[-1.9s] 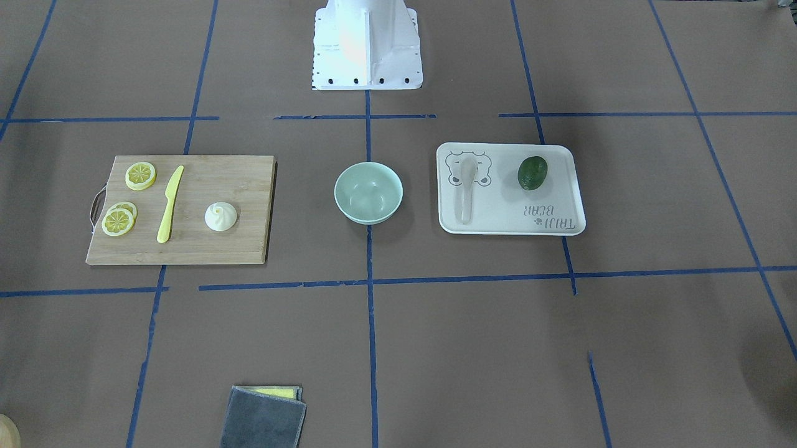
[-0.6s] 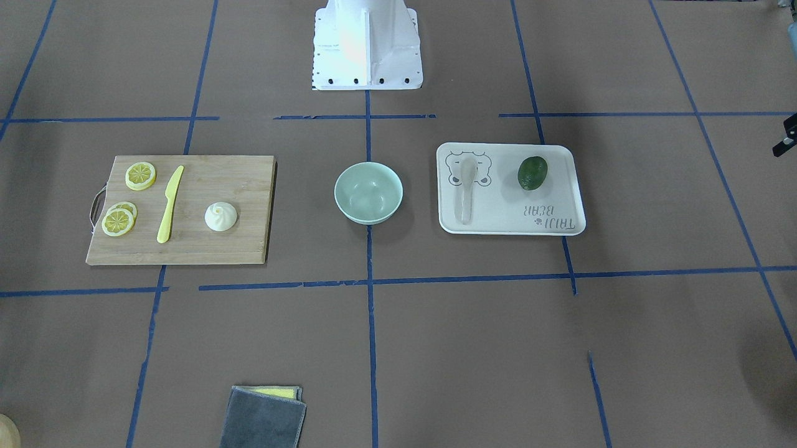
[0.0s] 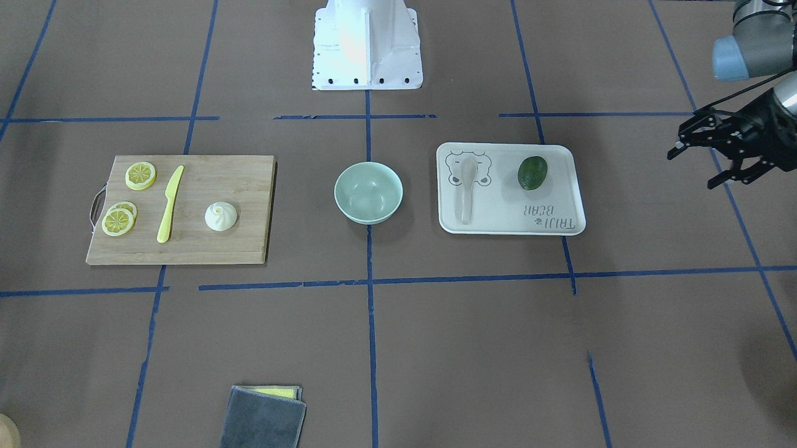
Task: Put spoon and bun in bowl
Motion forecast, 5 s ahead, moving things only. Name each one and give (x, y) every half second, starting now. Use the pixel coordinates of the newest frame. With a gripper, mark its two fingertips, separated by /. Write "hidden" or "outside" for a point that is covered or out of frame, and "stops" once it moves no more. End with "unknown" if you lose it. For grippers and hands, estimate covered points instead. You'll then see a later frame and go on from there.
white spoon: (467, 187) (467, 187) (467, 187) (467, 187) (467, 187) (465, 185) (461, 181) (432, 189) (399, 200) (370, 209) (370, 209)
robot's left gripper: (675, 191)/(638, 164) (542, 207)/(505, 183) (495, 206)/(456, 193) (486, 204)/(453, 195) (480, 202)/(456, 195) (472, 199)/(466, 198) (461, 190)/(454, 188) (404, 201)/(396, 200) (376, 208)/(369, 207) (400, 215)/(369, 210) (470, 223)/(436, 217)
robot's right gripper: outside outside outside outside outside outside outside outside (55, 160)/(10, 169) (129, 179)/(81, 186) (216, 191)/(169, 196)

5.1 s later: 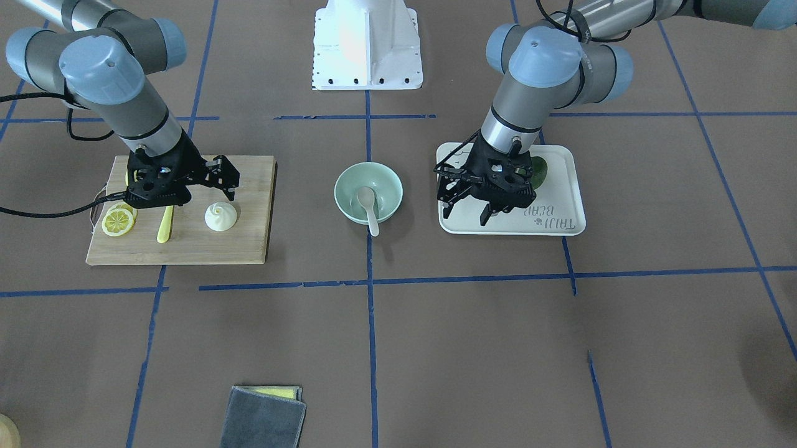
white bun: (220, 217) (220, 217) (220, 217) (222, 217) (226, 217) (229, 217) (286, 193) (343, 169) (361, 172) (368, 184) (371, 189)
robot's left gripper: (481, 223)/(447, 216) (486, 222)/(452, 215) (485, 221)/(451, 215) (484, 219)/(450, 212) (484, 218)/(450, 211) (484, 217)/(450, 210) (491, 204)/(455, 195) (516, 196)/(478, 187) (519, 198)/(481, 189) (530, 200)/(492, 192) (594, 210)/(556, 200)
robot's right gripper: (230, 197)/(183, 202) (244, 212)/(198, 216) (243, 216)/(198, 219) (243, 216)/(198, 219) (235, 218)/(205, 220) (236, 217)/(226, 217) (286, 203)/(275, 204) (356, 169)/(341, 170) (378, 168)/(352, 168) (372, 180)/(331, 178) (261, 200)/(217, 198)

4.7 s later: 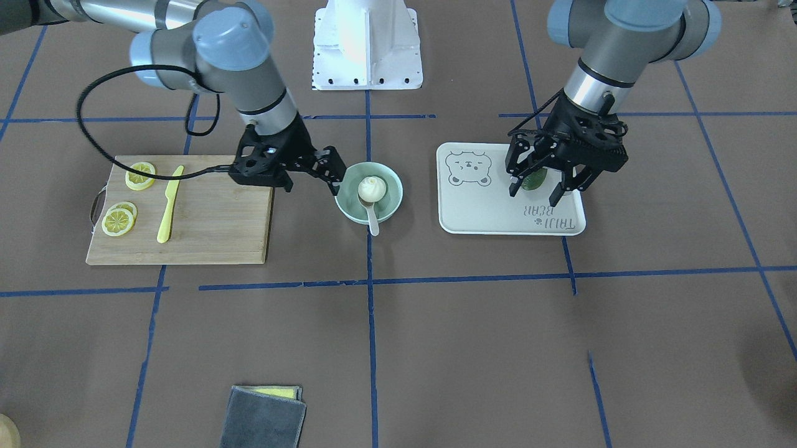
robot's left gripper: (551, 204)/(514, 195) (645, 216)/(604, 204) (776, 224)/(720, 205) outside/(769, 191) outside/(794, 173) outside outside/(784, 172) outside/(790, 182) outside outside outside
robot's right gripper: (334, 192)/(291, 189) (186, 205)/(139, 205) (34, 197)/outside outside outside outside outside outside outside outside outside

